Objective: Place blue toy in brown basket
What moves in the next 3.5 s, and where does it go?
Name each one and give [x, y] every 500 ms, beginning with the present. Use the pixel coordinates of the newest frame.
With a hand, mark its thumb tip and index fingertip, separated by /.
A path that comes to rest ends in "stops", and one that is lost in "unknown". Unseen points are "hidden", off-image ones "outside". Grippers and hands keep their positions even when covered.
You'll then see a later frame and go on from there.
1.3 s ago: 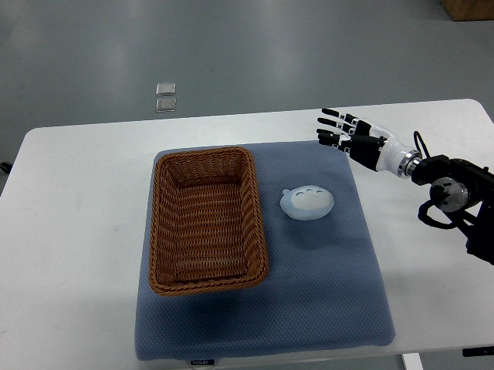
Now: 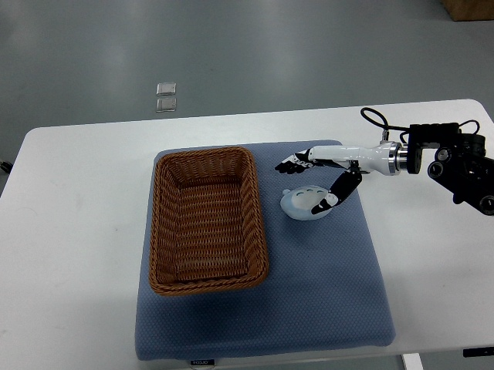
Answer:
light blue plush toy: [307, 203] [306, 203] [309, 203] [264, 206] [220, 209] [193, 217] [194, 236] [196, 254]
black and white robot hand: [313, 212]/[276, 168] [318, 219]/[281, 178] [309, 207]/[292, 192] [265, 210]/[248, 193] [221, 213]/[203, 195] [208, 204]/[191, 187] [244, 176]/[233, 163] [280, 149]/[274, 139]

